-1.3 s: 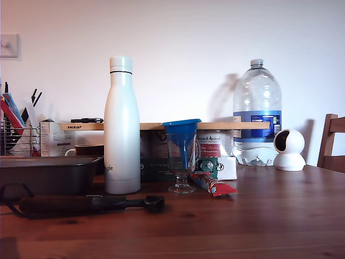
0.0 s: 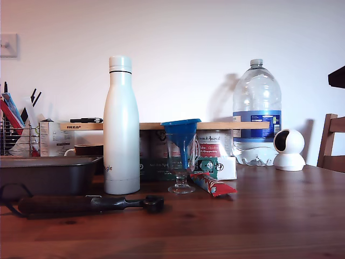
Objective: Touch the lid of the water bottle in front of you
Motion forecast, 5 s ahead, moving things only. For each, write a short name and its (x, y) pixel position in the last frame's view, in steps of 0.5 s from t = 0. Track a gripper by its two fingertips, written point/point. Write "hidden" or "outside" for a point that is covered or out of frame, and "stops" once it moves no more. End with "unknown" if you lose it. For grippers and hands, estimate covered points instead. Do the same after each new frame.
left gripper: outside outside outside (59, 45)/(58, 44) (81, 43)/(80, 42) (100, 41)/(99, 41) (107, 43)/(106, 43) (113, 45)/(112, 44) (118, 43)/(117, 42) (118, 51)/(117, 50) (118, 54)/(117, 53)

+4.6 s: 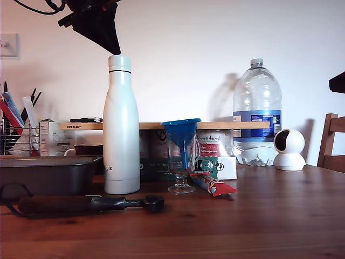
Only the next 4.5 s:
left gripper: (118, 54)/(117, 53) (118, 54)/(117, 53) (115, 32)/(114, 31) (111, 10)/(110, 9) (104, 1)/(103, 0) (88, 14)/(87, 14) (61, 41)/(60, 40) (29, 70)/(28, 69) outside outside
right gripper: (330, 87)/(330, 84) (330, 87)/(330, 84) (331, 88)/(330, 85) (331, 89)/(331, 86) (331, 77)/(330, 73) (330, 68)/(330, 64) (333, 83)/(332, 79) (337, 109)/(335, 105) (337, 114)/(336, 110) (337, 114)/(336, 110)

